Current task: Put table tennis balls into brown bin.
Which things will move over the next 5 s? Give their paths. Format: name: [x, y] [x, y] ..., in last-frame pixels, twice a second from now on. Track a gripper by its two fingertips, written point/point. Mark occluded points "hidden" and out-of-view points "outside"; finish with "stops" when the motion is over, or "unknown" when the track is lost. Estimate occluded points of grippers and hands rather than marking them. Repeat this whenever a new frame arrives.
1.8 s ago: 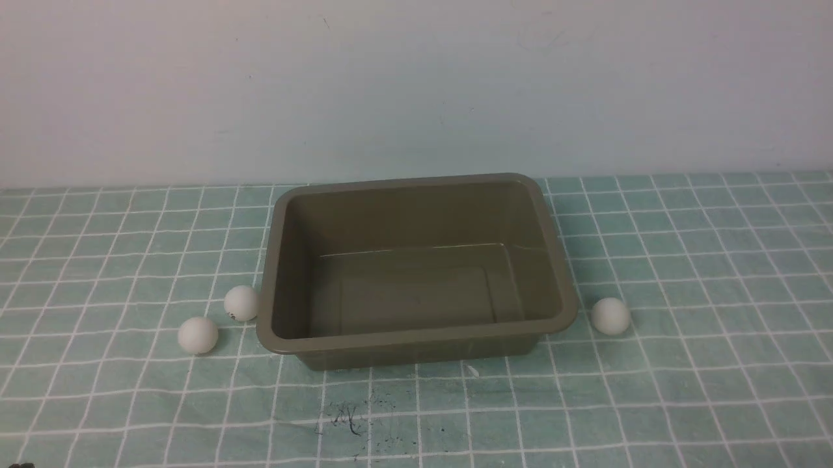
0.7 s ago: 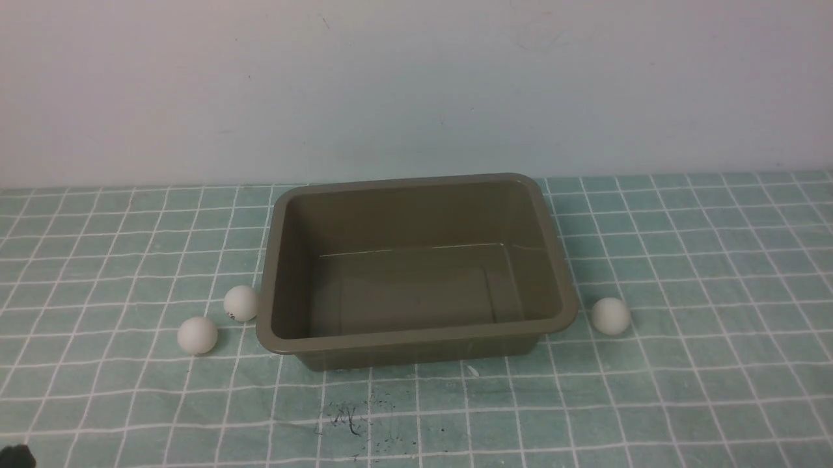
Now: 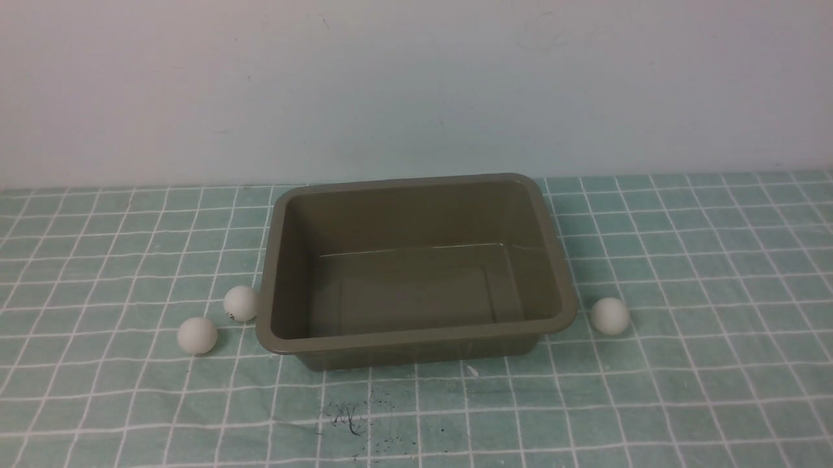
brown bin: [416, 270] [416, 270] [416, 270] [416, 270] [416, 270] [416, 270] [416, 270] [416, 270] [418, 270] [419, 270] [397, 272]
white table tennis ball: [198, 335] [198, 335] [198, 335] [233, 318] [278, 297] [322, 276] [381, 300] [443, 331] [476, 333] [489, 332] [454, 336]
white table tennis ball with logo: [242, 303] [242, 303] [242, 303] [242, 303] [241, 303] [241, 303] [241, 303] [241, 303] [226, 288] [211, 237] [277, 227]
white table tennis ball: [610, 316] [610, 316] [610, 316] [610, 316] [610, 316] [610, 316] [634, 276] [617, 228] [476, 245] [387, 288] [328, 292]
robot's left gripper: outside [72, 329]/[72, 329] [172, 306]/[173, 306] [178, 313]/[228, 315] [174, 324]/[208, 325] [311, 237]/[344, 237] [282, 188]/[323, 186] [171, 261]/[173, 261] [212, 294]/[260, 294] [172, 229]/[204, 230] [313, 243]/[340, 248]
robot's right gripper: outside outside outside outside [831, 223]/[832, 223] [632, 254]/[668, 251] [596, 320]/[638, 317] [587, 200]/[621, 199] [481, 234]/[536, 219] [653, 193]/[677, 188] [592, 287]/[617, 287]

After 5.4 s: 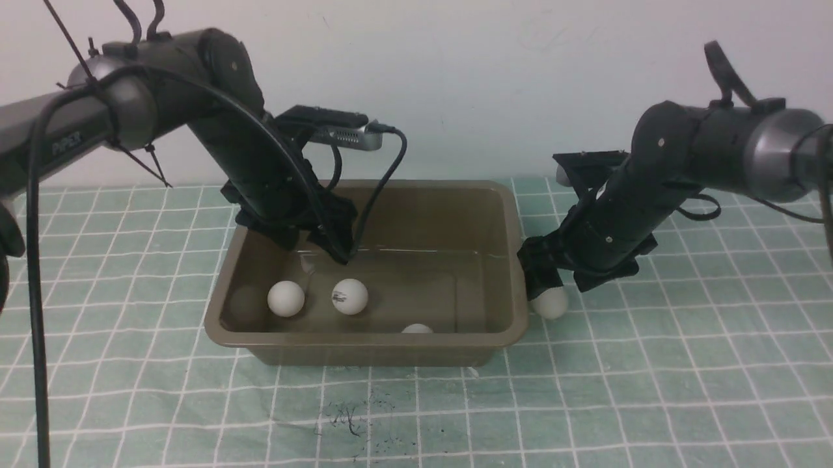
white table tennis ball: [416, 341] [405, 336] [387, 333] [344, 340] [300, 339] [290, 341] stops
white table tennis ball with logo: [349, 296] [401, 291] [445, 289] [456, 296] [455, 280] [434, 280] [410, 285] [398, 293] [417, 294] [425, 292] [426, 289]
white table tennis ball: [286, 299] [291, 300] [295, 301] [299, 300] [300, 301] stops
white table tennis ball: [549, 300] [502, 245] [466, 207] [472, 241] [474, 248] stops
robot's left gripper: [301, 246]/[348, 259] [217, 139]/[218, 139] [212, 279]/[212, 279] [162, 176]/[162, 176] [42, 194]/[42, 194] [51, 353]/[51, 353] outside [15, 402]/[15, 402] outside stops
robot's right gripper: [528, 291]/[576, 285] [559, 271]/[592, 268] [435, 204]/[478, 193] outside outside outside outside outside outside outside outside

